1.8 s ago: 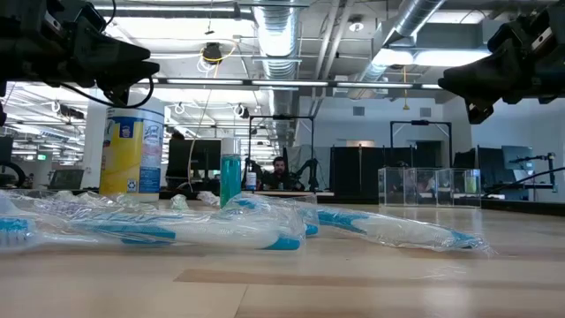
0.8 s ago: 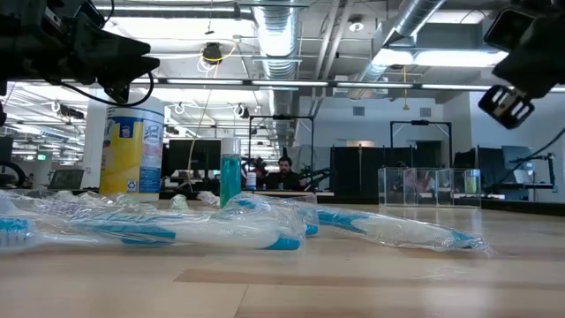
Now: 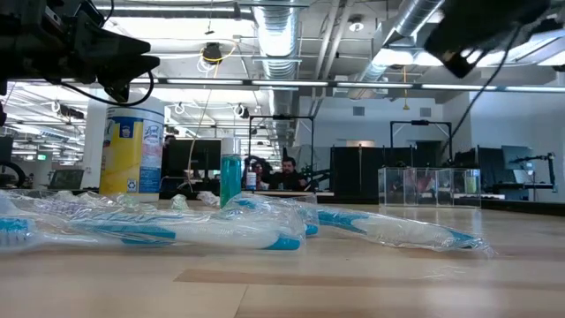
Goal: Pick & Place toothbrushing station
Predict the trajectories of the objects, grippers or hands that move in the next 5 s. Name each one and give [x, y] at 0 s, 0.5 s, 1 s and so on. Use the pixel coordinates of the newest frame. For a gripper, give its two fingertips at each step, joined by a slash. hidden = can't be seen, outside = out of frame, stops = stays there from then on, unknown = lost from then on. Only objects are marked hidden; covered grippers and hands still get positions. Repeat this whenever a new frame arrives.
robot's left gripper: [159, 62]/[151, 50] [159, 62]/[151, 50] [157, 64]/[147, 51] [161, 77]/[147, 64] [208, 94]/[199, 83] [228, 125]/[221, 120] [232, 141]/[227, 139] [235, 139]/[231, 135] [238, 147]/[234, 142] [238, 146]/[234, 142] [237, 151]/[234, 148]
robot's right gripper: [423, 49]/[423, 50] [355, 86]/[355, 86] [352, 81]/[352, 81] [352, 81]/[351, 81] [349, 82]/[349, 82] [347, 79]/[347, 79] stops

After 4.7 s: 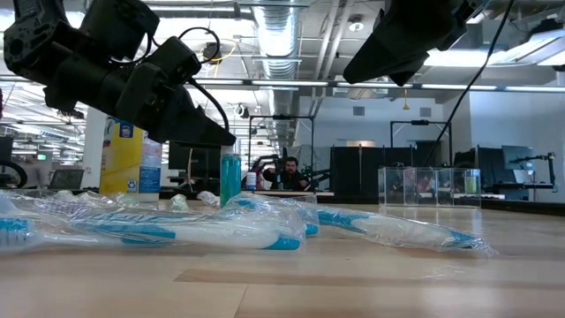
small teal mouthwash bottle: [230, 173] [230, 173] [230, 173] [239, 159] [257, 118] [277, 99] stops
robot's left gripper: [238, 146]/[234, 142] [238, 149]/[235, 145] [237, 148]/[236, 146] [245, 128]/[243, 125] [265, 89]/[265, 83] [278, 72]/[280, 66] [277, 73]/[280, 67] [277, 73]/[280, 68] stops
robot's right gripper: [346, 77]/[346, 77] [346, 77]/[346, 77] [346, 77]/[346, 77] [346, 77]/[346, 77] [326, 72]/[326, 72] [304, 77]/[304, 77] [295, 71]/[299, 77] [282, 74]/[293, 86] [265, 89]/[277, 99] [268, 91]/[273, 95] [269, 93]/[273, 96]

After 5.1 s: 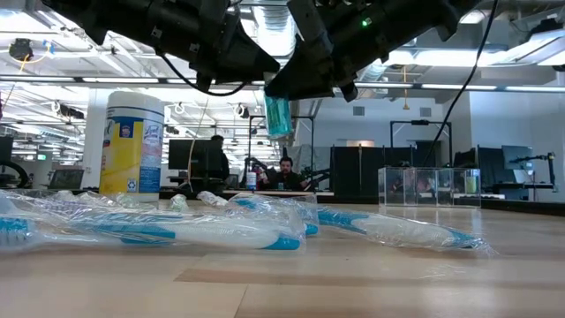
small teal mouthwash bottle: [277, 98] [296, 103] [332, 113] [374, 124] [398, 133] [412, 140] [423, 152] [425, 159] [422, 162] [418, 168] [414, 173]
robot's left gripper: [273, 74]/[278, 67] [247, 49]/[249, 40] [247, 49]/[249, 40] [247, 46]/[250, 37] stops
robot's right gripper: [269, 93]/[273, 96] [290, 101]/[294, 102] [330, 101]/[334, 102] [376, 118]/[381, 119] [390, 130]/[395, 130] [410, 132]/[415, 131] [415, 148]/[421, 148] [419, 153]/[424, 154] [418, 154]/[423, 155] [411, 166]/[416, 167] [408, 169]/[416, 170]

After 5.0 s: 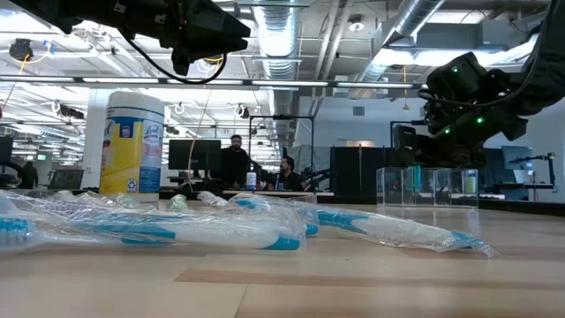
robot's left gripper: [247, 43]/[249, 33] [247, 43]/[249, 33] [247, 43]/[249, 33] [247, 43]/[249, 33] [247, 43]/[249, 33] [247, 43]/[249, 33] [239, 74]/[242, 67] [203, 140]/[210, 134] [193, 163]/[202, 156] [166, 187]/[176, 181] [164, 203]/[178, 196]
robot's right gripper: [408, 169]/[416, 170] [407, 170]/[415, 171] [405, 168]/[414, 169] [401, 164]/[414, 167] [398, 157]/[412, 160] [388, 125]/[400, 130] [354, 89]/[360, 96] [334, 91]/[339, 96] stops

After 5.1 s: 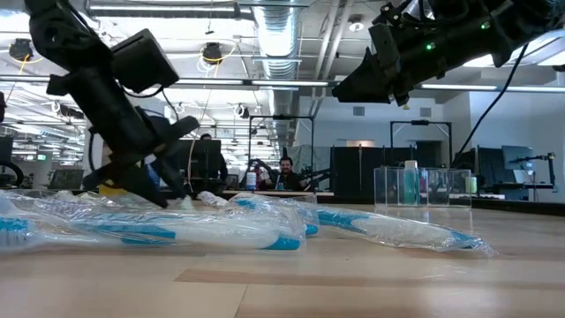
wrapped green toothbrush: [183, 204] [189, 204] [190, 204] [188, 206] [186, 196] [197, 146] [219, 80] [259, 54] [289, 50] [296, 48] [299, 50]
robot's left gripper: [170, 207]/[186, 199] [178, 207]/[195, 197] [184, 204]/[198, 195] [193, 210]/[195, 209] [198, 193]/[198, 193] [215, 136]/[215, 136] [239, 55]/[239, 54] [270, 33]/[270, 32] [307, 28]/[307, 27] [308, 23]/[308, 22] [309, 19]/[310, 18]
robot's right gripper: [333, 93]/[338, 98] [333, 94]/[338, 99] [333, 94]/[338, 99] [333, 94]/[338, 99] [334, 97]/[339, 102] [334, 96]/[339, 101] [324, 64]/[327, 73] [323, 23]/[322, 36] [327, 3]/[323, 18] [327, 2]/[323, 17] outside/[324, 10]

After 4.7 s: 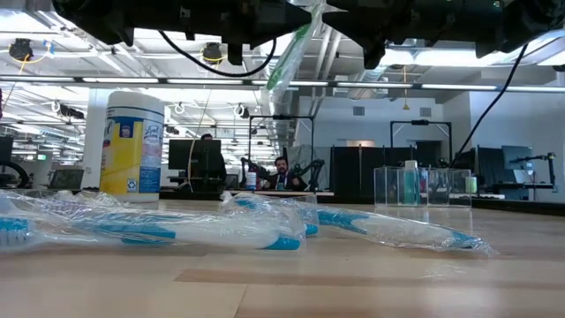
wrapped green toothbrush: [296, 47] [302, 52] [308, 57] [313, 62] [344, 71] [391, 83] [434, 103] [454, 119] [455, 125] [449, 130] [442, 140]
robot's left gripper: [308, 17]/[309, 17] [315, 26]/[315, 25] [319, 28]/[319, 28] [317, 33]/[319, 28] [278, 38]/[281, 28] stops
robot's right gripper: [327, 1]/[323, 17] outside/[324, 11] [326, 5]/[325, 6] [325, 9]/[325, 9] [345, 31]/[345, 31] [389, 53]/[389, 53] [431, 71]/[431, 71] [447, 85]/[447, 85] [446, 93]/[446, 93] [441, 102]/[441, 102] [432, 108]/[432, 108]

